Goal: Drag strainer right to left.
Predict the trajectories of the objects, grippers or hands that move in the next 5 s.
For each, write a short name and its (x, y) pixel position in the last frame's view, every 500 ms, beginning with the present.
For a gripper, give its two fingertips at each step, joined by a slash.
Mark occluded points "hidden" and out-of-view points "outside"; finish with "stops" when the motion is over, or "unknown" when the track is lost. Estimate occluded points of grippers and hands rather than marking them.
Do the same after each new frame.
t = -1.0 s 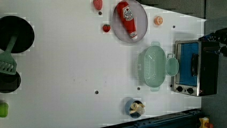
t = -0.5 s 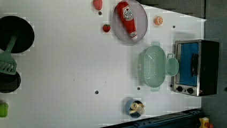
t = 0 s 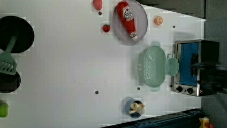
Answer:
green oval strainer: (153, 66) (153, 66) (153, 66) (151, 66) (150, 66) (141, 67) (133, 69) (123, 68) (112, 68) (104, 68) (95, 69)
black two-finger gripper: (192, 66)/(198, 82) (153, 71)/(159, 85) (146, 64)/(148, 79) (144, 61)/(144, 76) (142, 59)/(143, 76) (133, 61)/(134, 78) (124, 62)/(126, 80) (113, 61)/(115, 79) (101, 60)/(103, 79) (91, 59)/(92, 78) (81, 62)/(83, 81)

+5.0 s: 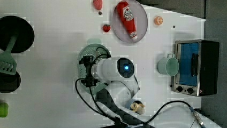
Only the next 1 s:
green oval strainer: (94, 69) (86, 70) (86, 70)
black two-finger gripper: (81, 62)/(82, 81) (72, 61)/(73, 81) (78, 66)/(84, 85)

